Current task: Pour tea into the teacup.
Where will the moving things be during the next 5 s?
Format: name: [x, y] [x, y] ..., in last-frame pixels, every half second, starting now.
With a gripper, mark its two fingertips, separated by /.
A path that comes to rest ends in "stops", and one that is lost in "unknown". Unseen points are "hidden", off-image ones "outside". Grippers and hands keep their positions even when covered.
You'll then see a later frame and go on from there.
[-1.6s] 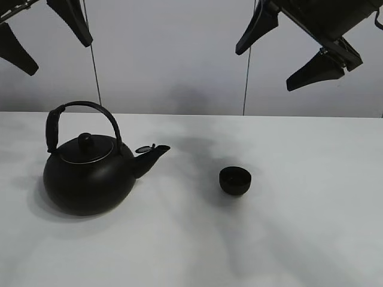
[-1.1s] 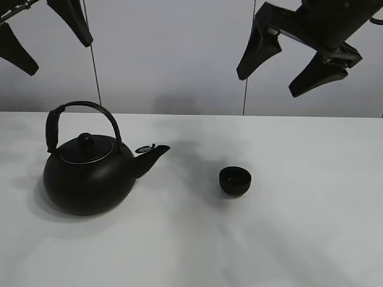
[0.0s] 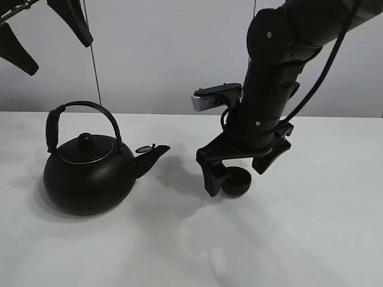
small black teacup: [235, 181] [227, 172] [219, 163] [210, 155] [193, 170] [184, 179] [184, 183] [183, 186] stops
right gripper: [212, 195]/[259, 172] [208, 186]/[249, 166] [204, 177]/[239, 160] [200, 168]/[229, 154] [183, 185]/[211, 169] [180, 188]/[211, 170] [191, 176]/[227, 158] [201, 164]/[242, 146] [206, 158]/[250, 139] outside outside

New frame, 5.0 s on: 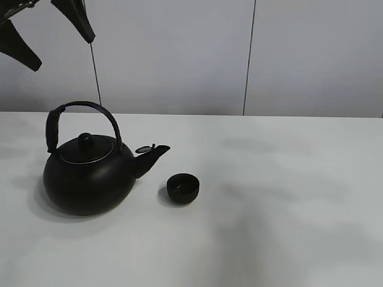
left gripper: [38, 68]/[92, 41] [38, 68]/[92, 41] [38, 68]/[92, 41] [38, 68]/[92, 41] [38, 68]/[92, 41] [38, 68]/[92, 41] [37, 66]/[89, 40] [28, 40]/[53, 28] [18, 14]/[17, 16] [38, 54]/[30, 56] [63, 106]/[53, 105]

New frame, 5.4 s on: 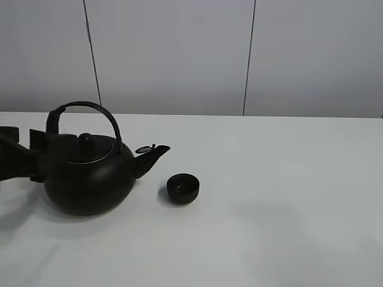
black teapot: [95, 166] [95, 166] [95, 166] [95, 166] [95, 166] [95, 166] [92, 166] [92, 167] [91, 167] [90, 168] [98, 154]
left gripper: [77, 142]/[65, 139] [72, 128]/[62, 126] [72, 142]/[72, 131] [77, 125]/[69, 122] [80, 126]/[72, 122] [69, 136]/[76, 128] [68, 144]/[65, 128] [68, 144]/[66, 127] [69, 143]/[67, 127] [69, 143]/[68, 126] [78, 129]/[78, 112]

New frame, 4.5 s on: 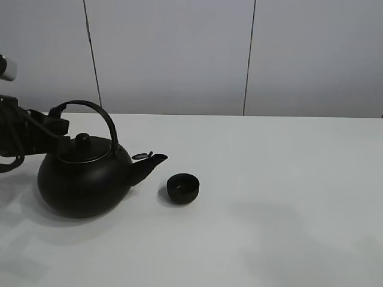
black teapot: [90, 168] [98, 153] [106, 139] [105, 138] [104, 140] [102, 140] [104, 133] [106, 135] [107, 138] [109, 134] [112, 128]
left gripper: [69, 143]/[68, 126] [79, 128]/[78, 112] [88, 114]/[89, 97] [89, 114]/[90, 97] [88, 116]/[89, 98] [85, 118]/[89, 97] [87, 111]/[92, 91] [89, 114]/[95, 93] [90, 116]/[97, 94] [89, 111]/[95, 92] [85, 103]/[90, 88]

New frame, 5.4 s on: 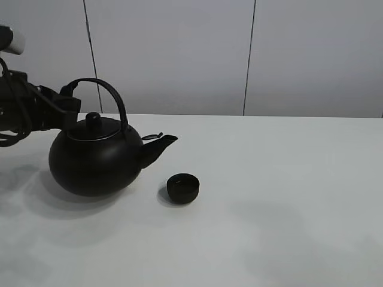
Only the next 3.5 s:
black teapot: [101, 145] [109, 158] [109, 161] [107, 162] stops
left gripper: [77, 119]/[80, 106] [83, 133]/[86, 118] [83, 137]/[86, 121] [91, 109]/[82, 108] [78, 85]/[65, 84] [42, 18]/[31, 16] outside outside

